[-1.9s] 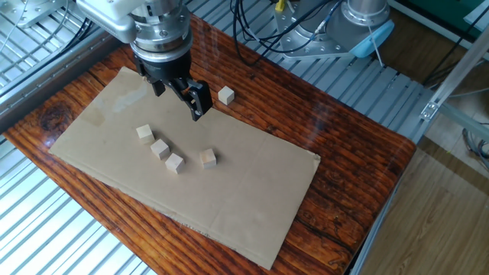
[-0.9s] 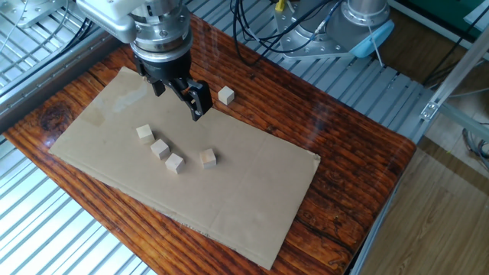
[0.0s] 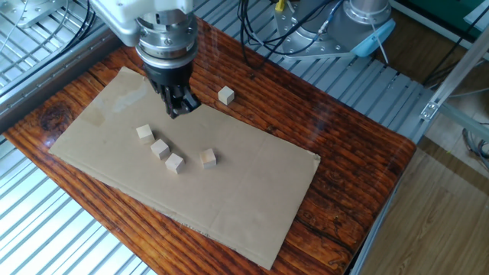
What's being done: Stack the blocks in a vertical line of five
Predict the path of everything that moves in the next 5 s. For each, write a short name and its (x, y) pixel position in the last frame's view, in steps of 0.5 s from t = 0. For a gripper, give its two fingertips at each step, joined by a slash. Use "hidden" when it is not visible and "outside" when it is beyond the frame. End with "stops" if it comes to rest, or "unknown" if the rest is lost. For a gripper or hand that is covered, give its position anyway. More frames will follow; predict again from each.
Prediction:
gripper: (173, 112)/(172, 111) (175, 119)/(174, 119) (178, 109)/(177, 108) (185, 124)/(179, 121) (199, 144)/(182, 139) (184, 158)/(164, 152) (175, 163)/(153, 156) (197, 156)/(175, 150) (216, 148)/(191, 145) (213, 148)/(185, 149) (223, 156)/(195, 158)

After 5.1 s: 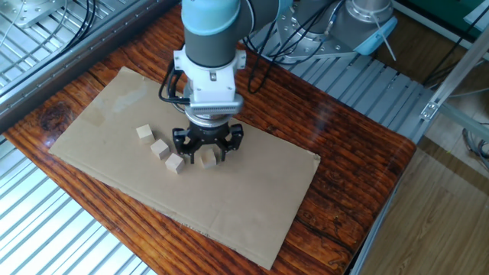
wooden cube with orange tint: (209, 158) (209, 158) (202, 154) (192, 146) (185, 143) (180, 147) (174, 150) (170, 154) stops
gripper: (222, 158)/(194, 160) (220, 163)/(193, 165) (213, 163)/(205, 164) (204, 151)/(204, 151) (182, 149)/(182, 149) (171, 158)/(171, 158) stops

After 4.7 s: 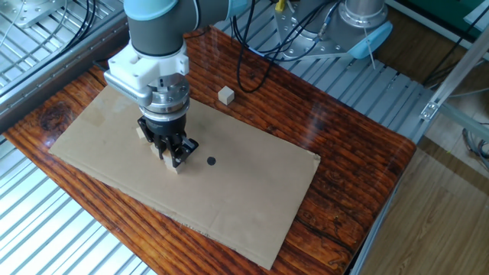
gripper: (171, 161)/(170, 161) (172, 162)/(170, 161) (174, 163)/(169, 160) (175, 164)/(166, 159) (178, 166)/(162, 157) (180, 168)/(158, 156) (182, 169)/(155, 154) (186, 169)/(154, 153) (186, 169)/(153, 153) (191, 158)/(157, 143) (204, 135)/(170, 123)

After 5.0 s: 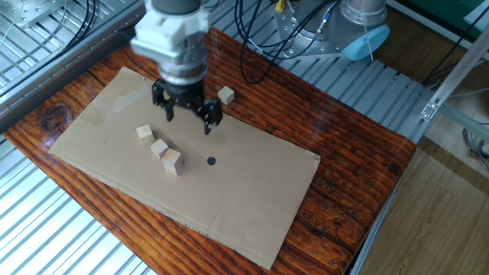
pale wooden cube: (226, 95) hidden hidden hidden hidden (228, 95) (225, 94) (214, 103) (202, 112) (197, 119) (193, 123)
gripper: (206, 133)/(171, 121) (218, 119)/(184, 109) (214, 117)/(184, 107) (227, 107)/(198, 97) (234, 101)/(214, 94) (233, 99)/(226, 97) (230, 98)/(225, 97) (218, 106)/(213, 104) (205, 117)/(201, 115) (201, 120)/(197, 119) (197, 127)/(192, 124)

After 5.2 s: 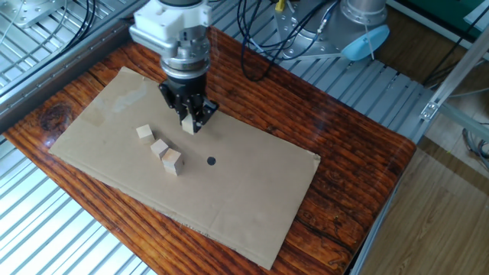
pale wooden cube: (189, 125) (183, 128) (177, 133) (176, 136) (173, 139) (171, 142) (169, 145) (168, 147) (167, 150) stops
gripper: (194, 128)/(188, 125) (187, 131)/(181, 128) (182, 138)/(175, 135) (181, 139)/(174, 136) (179, 141)/(173, 138) (175, 144)/(169, 141) (174, 149)/(168, 146) (173, 151)/(166, 148) (172, 153)/(166, 150) stops

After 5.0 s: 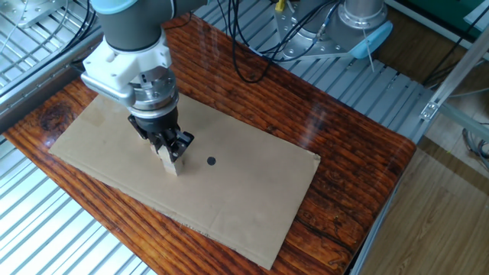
gripper: (171, 157)/(165, 154) (171, 158)/(166, 155) (171, 158)/(166, 155) (172, 157)/(167, 154) (172, 156)/(167, 153) (172, 156)/(167, 153) (173, 156)/(165, 152) (175, 158)/(163, 152) (177, 159)/(160, 151) (179, 161)/(156, 151) (180, 162)/(154, 150)

